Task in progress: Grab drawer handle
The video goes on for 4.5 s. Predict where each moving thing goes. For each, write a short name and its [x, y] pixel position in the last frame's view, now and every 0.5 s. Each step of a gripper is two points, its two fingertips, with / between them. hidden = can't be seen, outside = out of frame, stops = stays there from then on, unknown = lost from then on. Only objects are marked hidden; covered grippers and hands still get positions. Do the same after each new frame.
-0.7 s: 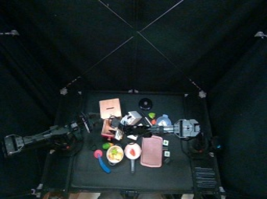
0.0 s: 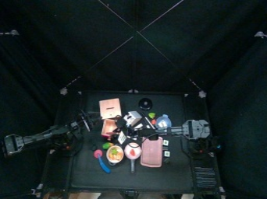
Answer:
white slotted spatula: [121, 138] [120, 142] [119, 143] [116, 142] [114, 141] [114, 141] [114, 142] [113, 140] stops
robot's left gripper: [99, 111]/[102, 117] [100, 108]/[104, 114] [100, 109]/[104, 115] [99, 108]/[103, 114] [95, 105]/[100, 111] stops
robot's right gripper: [110, 144]/[113, 137] [109, 147]/[113, 142] [108, 146]/[112, 143] [104, 145]/[110, 142] [106, 142]/[113, 140] [106, 144]/[114, 142] [106, 140]/[114, 139] [106, 138]/[114, 138] stops

